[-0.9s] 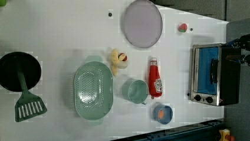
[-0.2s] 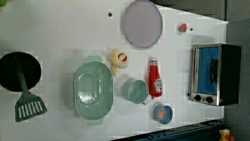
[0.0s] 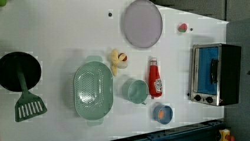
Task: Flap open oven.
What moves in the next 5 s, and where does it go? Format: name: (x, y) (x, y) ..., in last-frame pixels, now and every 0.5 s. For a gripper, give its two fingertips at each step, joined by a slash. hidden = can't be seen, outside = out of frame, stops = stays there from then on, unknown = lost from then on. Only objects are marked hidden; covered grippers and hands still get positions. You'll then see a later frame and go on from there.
blue oven door with black handle: (207, 71) (207, 71) (207, 71) (207, 71) (207, 71) (207, 71) (207, 71) (206, 71) (201, 71) (196, 71) (190, 70)
robot gripper: (247, 73)/(249, 74) (235, 84)/(233, 81) (229, 83)/(228, 80) (229, 80)/(228, 77) (226, 77)/(225, 75) (219, 77)/(219, 75) (214, 75)/(215, 74) (210, 74)/(211, 72) (201, 73)/(202, 71) (191, 71)/(194, 70) (180, 71)/(183, 70)

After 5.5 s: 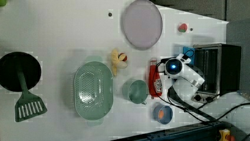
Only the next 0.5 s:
robot gripper: (169, 72)/(172, 70) (174, 69)/(177, 68)

